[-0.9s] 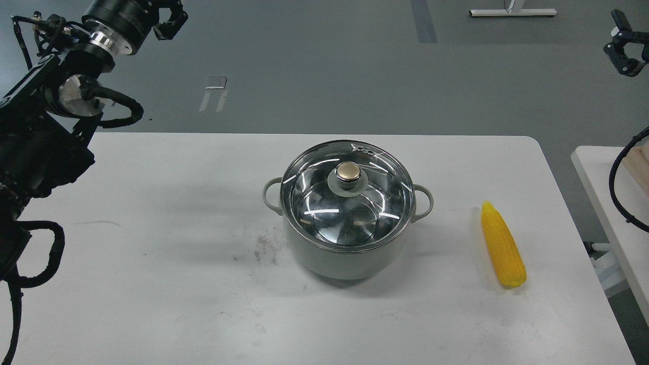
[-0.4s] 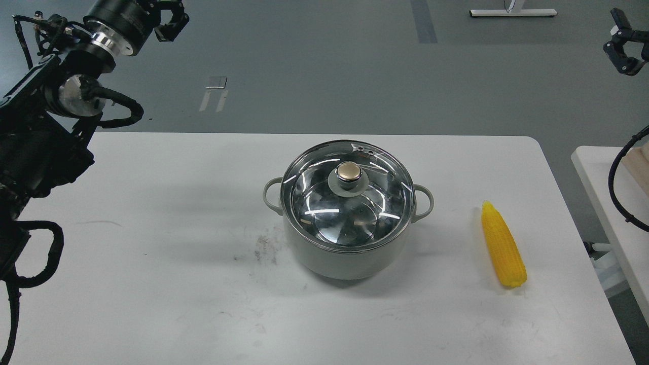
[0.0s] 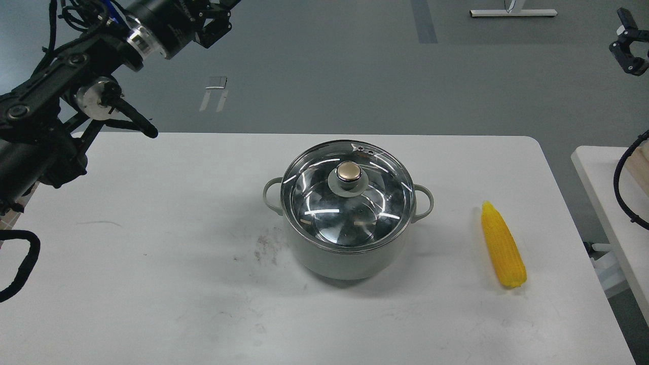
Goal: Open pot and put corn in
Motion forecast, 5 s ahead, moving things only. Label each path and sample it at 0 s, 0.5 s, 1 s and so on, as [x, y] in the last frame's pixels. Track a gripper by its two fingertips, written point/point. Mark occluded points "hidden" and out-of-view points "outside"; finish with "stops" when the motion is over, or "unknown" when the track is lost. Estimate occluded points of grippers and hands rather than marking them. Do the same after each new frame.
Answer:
glass pot lid with brass knob: [348, 195] [348, 195] [348, 195] [348, 195] [349, 196] [340, 190] [256, 198] [173, 206] [143, 218] stops
robot's left gripper: outside [374, 92]/[349, 81] [379, 184]/[362, 151] [361, 185]/[345, 156] [361, 179]/[355, 169] [360, 159]/[356, 151] [243, 122]/[238, 116] [142, 172]/[136, 168] [144, 203]/[133, 198] [150, 209]/[122, 199] [126, 59]/[98, 65]
robot's right gripper: outside/[629, 5] outside/[635, 2] outside/[637, 1] outside outside outside outside outside outside outside outside

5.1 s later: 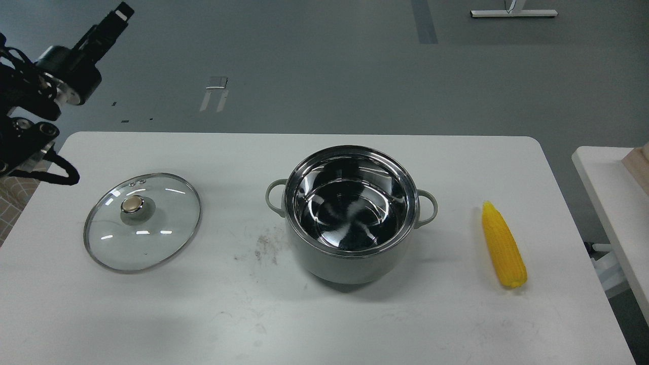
yellow corn cob: [503, 245] [503, 245] [503, 245] [503, 244] [509, 223] [468, 136] [360, 191] [355, 195] [351, 206] [348, 218] [349, 217]
robot's left gripper: [125, 3]/[108, 25] outside outside outside outside outside outside outside outside outside outside
robot's right gripper: outside [601, 44]/[614, 79] [502, 187]/[539, 191] [478, 232]/[504, 232] [499, 221]/[499, 221] [437, 126]/[437, 126] [341, 184]/[352, 180] [330, 194]/[364, 183] [336, 150]/[372, 142] outside outside

